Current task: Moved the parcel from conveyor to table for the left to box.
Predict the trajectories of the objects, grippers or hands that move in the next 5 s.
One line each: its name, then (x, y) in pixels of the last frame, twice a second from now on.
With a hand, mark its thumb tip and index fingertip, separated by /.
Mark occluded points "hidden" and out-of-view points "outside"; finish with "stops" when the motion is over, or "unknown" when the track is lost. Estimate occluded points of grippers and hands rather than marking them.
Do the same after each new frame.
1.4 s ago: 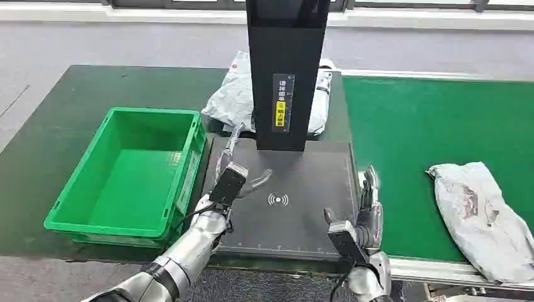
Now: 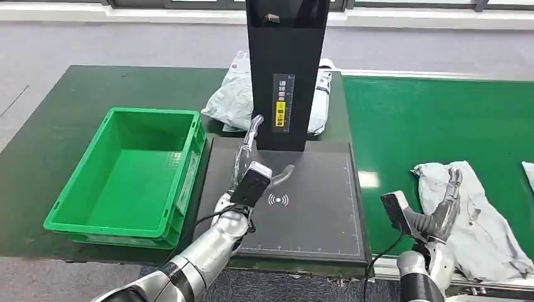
stained grey mailer parcel: (469, 219) (454, 214) (440, 210) (387, 180) (309, 133) (264, 152) (262, 177) (259, 189) (258, 196) stops
grey parcel with black tape: (531, 179) (530, 187) (529, 195) (529, 200) (528, 202) (527, 204) (526, 207) (525, 209) (523, 211) (521, 212) (518, 213)
left robot hand: (293, 167)/(260, 117) (288, 163)/(255, 114) (282, 160)/(251, 112) (269, 155)/(234, 109) (251, 149)/(209, 105) (244, 155)/(209, 103) (247, 152)/(204, 106) (228, 142)/(184, 113) (230, 143)/(189, 115) (253, 160)/(224, 121) (256, 174)/(249, 145)
right robot hand: (406, 210)/(452, 170) (412, 218)/(446, 192) (417, 225)/(440, 213) (378, 210)/(399, 202) (310, 179)/(334, 169) (274, 184)/(290, 188) (272, 204)/(277, 184) (304, 193)/(322, 161) (329, 183)/(352, 147) (342, 175)/(360, 148) (351, 170)/(372, 147)

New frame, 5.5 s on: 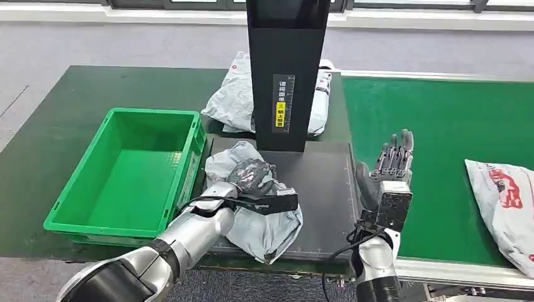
stained grey mailer parcel: (255, 201) (210, 166) (165, 132) (135, 134) (133, 153) stops
grey parcel with black tape: (515, 214) (512, 215) (509, 215) (506, 215) (503, 215) (500, 215) (496, 215) (493, 215) (489, 215) (485, 215) (481, 215)
left robot hand: (259, 189)/(273, 169) (216, 151)/(218, 130) (174, 114)/(164, 92) (146, 114)/(132, 92) (150, 136)/(139, 107) (145, 129)/(113, 79) (157, 113)/(103, 80) (173, 125)/(126, 91) (236, 125)/(193, 82) (256, 133)/(217, 88) (263, 145)/(228, 100)
right robot hand: (360, 164)/(385, 145) (363, 168)/(386, 150) (366, 172)/(387, 154) (365, 173)/(386, 156) (361, 175)/(382, 157) (364, 178)/(382, 161) (363, 176)/(379, 161) (353, 173)/(371, 157) (345, 171)/(385, 155) (370, 192)/(408, 180) (402, 219)/(432, 211)

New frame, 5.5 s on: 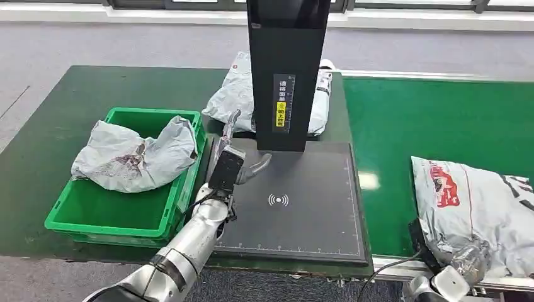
grey parcel with black tape: (477, 215) (429, 202) (381, 189) (332, 186) (310, 195) (308, 197) (307, 200) (305, 202) (307, 203) (310, 210) (304, 202)
flat grey parcel with red print: hidden hidden hidden hidden hidden hidden (533, 169) (532, 173) (532, 179) (531, 186) (530, 192)
left robot hand: (270, 156)/(239, 111) (261, 154)/(227, 109) (252, 152)/(216, 106) (247, 148)/(209, 101) (247, 143)/(209, 97) (245, 142)/(208, 97) (255, 150)/(222, 103) (276, 178)/(277, 130) (284, 192)/(286, 141) (291, 202)/(297, 175) (285, 184)/(292, 165)
right robot hand: (434, 245)/(456, 242) (395, 216)/(415, 210) (356, 187)/(374, 179) (302, 180)/(318, 169) (268, 192)/(282, 185) (271, 200)/(285, 169) (322, 194)/(350, 150) (360, 184)/(397, 144) (361, 184)/(398, 144) (358, 180)/(395, 141) (355, 182)/(393, 151)

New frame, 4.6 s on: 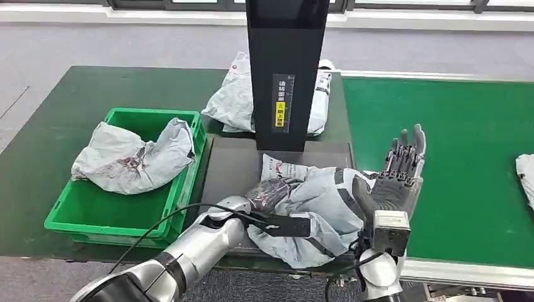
stained grey mailer parcel: (133, 157) (133, 157) (133, 157) (133, 157) (132, 159) (129, 165) stops
grey parcel with black tape: (310, 212) (302, 199) (234, 113) (185, 104) (140, 113) (113, 134) (131, 140) (142, 144) stops
flat grey parcel with red print: (531, 187) (530, 194) (529, 199) (527, 203) (525, 205) (521, 205) (518, 205) (515, 205) (511, 206) (506, 206) (501, 206)
left robot hand: (292, 204)/(299, 183) (284, 179)/(290, 160) (213, 100)/(204, 69) (160, 88)/(145, 53) (122, 105)/(101, 72) (112, 125)/(83, 94) (123, 121)/(80, 86) (127, 118)/(77, 82) (123, 124)/(81, 89) (119, 132)/(86, 85) (97, 120)/(51, 70)
right robot hand: (357, 179)/(395, 140) (355, 183)/(393, 154) (375, 204)/(411, 173) (375, 206)/(411, 174) (378, 205)/(412, 175) (379, 202)/(411, 174) (379, 202)/(410, 174) (382, 200)/(407, 174) (380, 198)/(397, 173) (363, 196)/(393, 171) (361, 196)/(394, 170)

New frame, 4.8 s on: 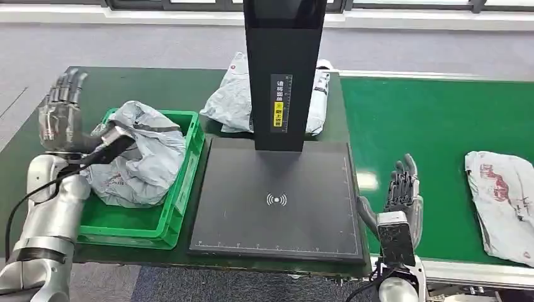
grey parcel with black tape: (140, 146) (140, 144) (148, 145) (155, 145) stops
flat grey parcel with red print: (503, 206) (499, 207) (495, 207) (491, 207) (487, 207) (483, 207) (480, 208) (475, 208) (465, 208) (417, 183) (341, 164)
left robot hand: (115, 129)/(85, 73) (71, 105)/(1, 65) (157, 126)/(105, 78) (242, 147)/(209, 92) (272, 161)/(246, 111) (269, 172)/(247, 128) (271, 177)/(251, 133) (273, 174)/(253, 129) (273, 170)/(249, 128) (265, 169)/(239, 128) (255, 167)/(229, 127)
right robot hand: (360, 198)/(394, 171) (361, 194)/(395, 168) (357, 188)/(394, 164) (353, 183)/(392, 161) (359, 187)/(401, 169) (381, 207)/(427, 178) (415, 228)/(469, 207) (440, 240)/(475, 226) (450, 244)/(471, 235) (416, 221)/(434, 211) (338, 210)/(355, 197)

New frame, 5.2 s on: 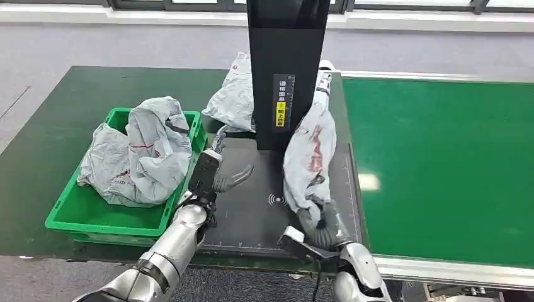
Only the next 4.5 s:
flat grey parcel with red print: (310, 163) (285, 180) (275, 203) (276, 206) (277, 208) (269, 211) (256, 194) (234, 130) (141, 105) (52, 93)
left robot hand: (252, 166)/(226, 127) (249, 165)/(223, 125) (238, 167)/(207, 123) (256, 189)/(236, 141) (270, 219)/(276, 188) (262, 211)/(267, 193) (248, 188)/(252, 170) (225, 136)/(221, 112) (144, 126)/(131, 99) (67, 128)/(48, 98)
right robot hand: (302, 213)/(317, 199) (296, 229)/(290, 202) (281, 234)/(305, 174) (335, 207)/(378, 168) (356, 193)/(402, 163) (360, 190)/(405, 162) (360, 190)/(405, 163) (362, 193)/(407, 165) (364, 196)/(409, 170) (366, 199)/(410, 175)

